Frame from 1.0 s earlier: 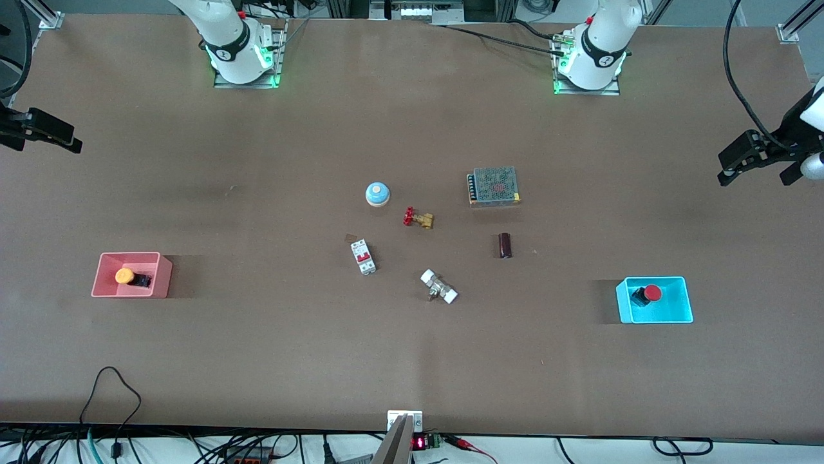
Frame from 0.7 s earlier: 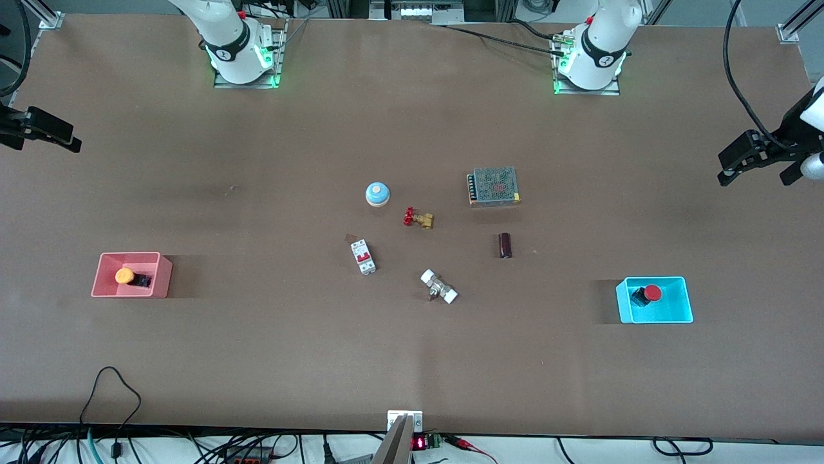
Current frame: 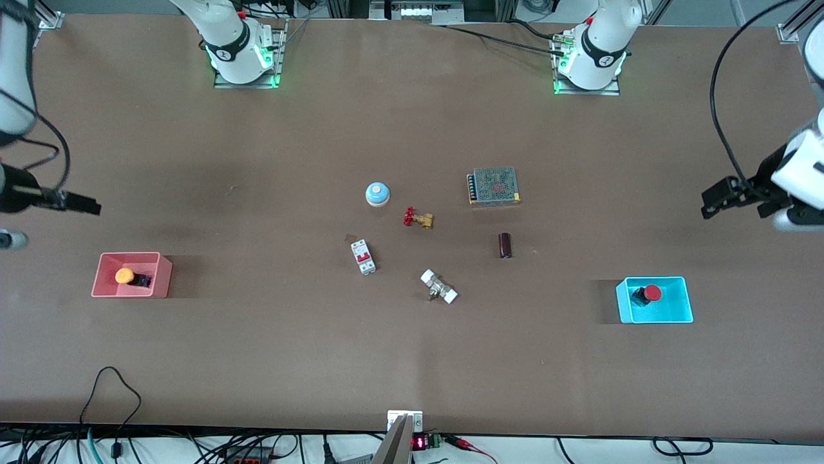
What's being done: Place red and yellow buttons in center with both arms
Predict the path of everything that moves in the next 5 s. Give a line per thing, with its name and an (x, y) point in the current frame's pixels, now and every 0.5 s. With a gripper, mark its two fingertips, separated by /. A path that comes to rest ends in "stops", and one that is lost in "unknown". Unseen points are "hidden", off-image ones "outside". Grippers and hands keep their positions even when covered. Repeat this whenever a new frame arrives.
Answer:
yellow push button: (131, 277) (131, 277) (131, 277) (131, 277) (131, 277) (129, 276) (120, 273) (142, 263) (210, 243) (263, 228) (263, 236)
red push button: (646, 295) (646, 295) (646, 295) (646, 295) (646, 295) (648, 295) (655, 294) (637, 292) (587, 289) (558, 289) (560, 287)
robot's left gripper: (705, 216)/(757, 215) (688, 267)/(733, 265) (662, 289)/(702, 287) (642, 294)/(679, 293) (636, 296)/(667, 295) (643, 298)/(659, 297) (657, 301)/(673, 301) (641, 294)/(658, 293) (572, 291)/(589, 288) (555, 292)/(570, 289) (550, 294)/(578, 289)
robot's right gripper: (54, 206)/(98, 212) (85, 260)/(125, 263) (98, 276)/(136, 278) (107, 275)/(144, 276) (111, 276)/(146, 276) (122, 277)/(141, 277) (116, 281)/(132, 280) (132, 257)/(150, 254) (213, 237)/(229, 235) (254, 226)/(270, 225) (254, 236)/(269, 237)

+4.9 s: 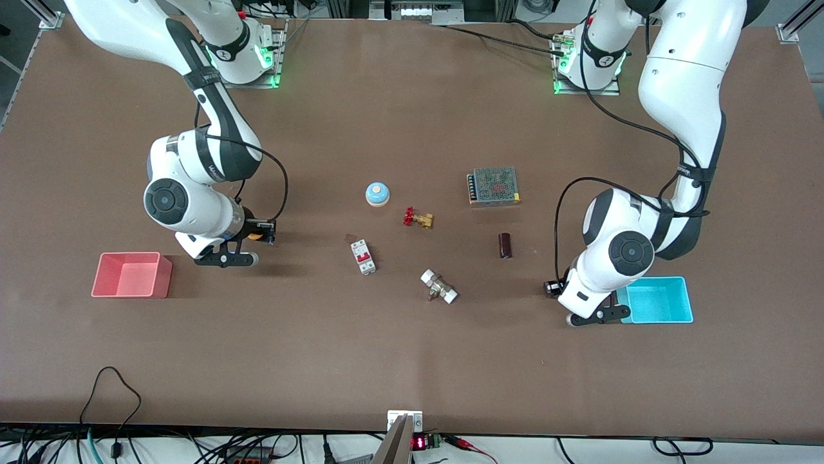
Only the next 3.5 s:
robot's left gripper: (551, 293)/(573, 289) (559, 299)/(595, 292) (603, 285)/(645, 277) (658, 260)/(706, 256) (706, 222)/(761, 224) (729, 198)/(789, 199) (726, 177)/(784, 178) (730, 176)/(783, 177)
robot's right gripper: (254, 232)/(269, 232) (257, 244)/(272, 245) (256, 245)/(273, 246) (239, 257)/(275, 257) (166, 249)/(209, 252) (49, 217)/(101, 226) (20, 181)/(74, 188) (39, 171)/(92, 175)

